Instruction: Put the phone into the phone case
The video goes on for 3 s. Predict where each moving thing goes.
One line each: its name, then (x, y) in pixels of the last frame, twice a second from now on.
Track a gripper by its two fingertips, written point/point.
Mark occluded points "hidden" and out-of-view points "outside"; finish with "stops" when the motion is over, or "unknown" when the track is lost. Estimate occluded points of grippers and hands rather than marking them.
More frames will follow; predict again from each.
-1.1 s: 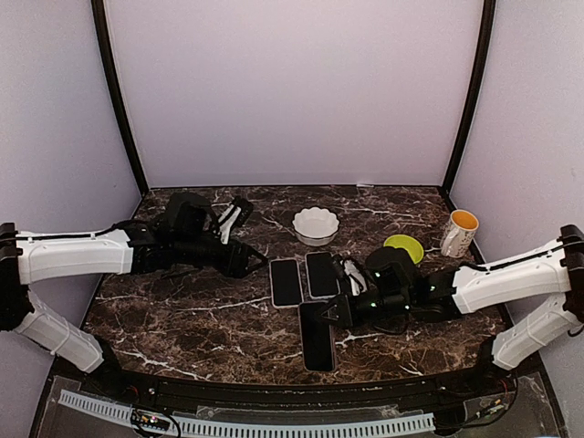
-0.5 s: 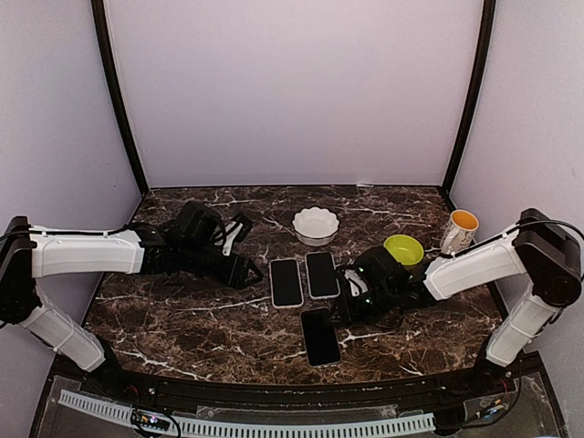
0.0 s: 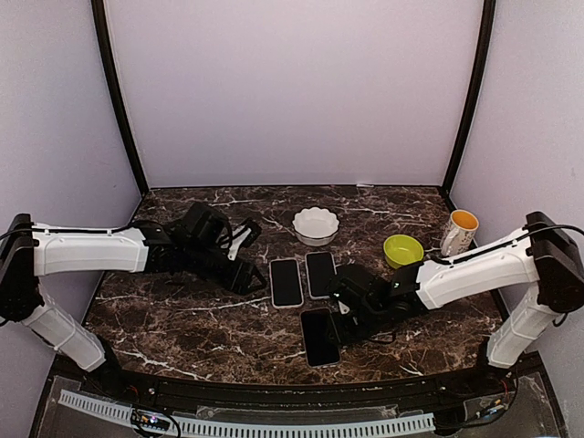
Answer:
robot's left gripper: (252, 278)/(267, 286) (285, 330)/(294, 343) (281, 321)/(291, 334) (175, 192)/(208, 198) (134, 235)/(165, 237) (140, 239)/(171, 245) (142, 233)/(172, 240)
robot's right gripper: (327, 337)/(338, 334) (333, 352)/(335, 352) (331, 345)/(346, 341) (395, 183)/(426, 187) (442, 232)/(471, 234) (444, 233)/(473, 234) (451, 231)/(480, 234)

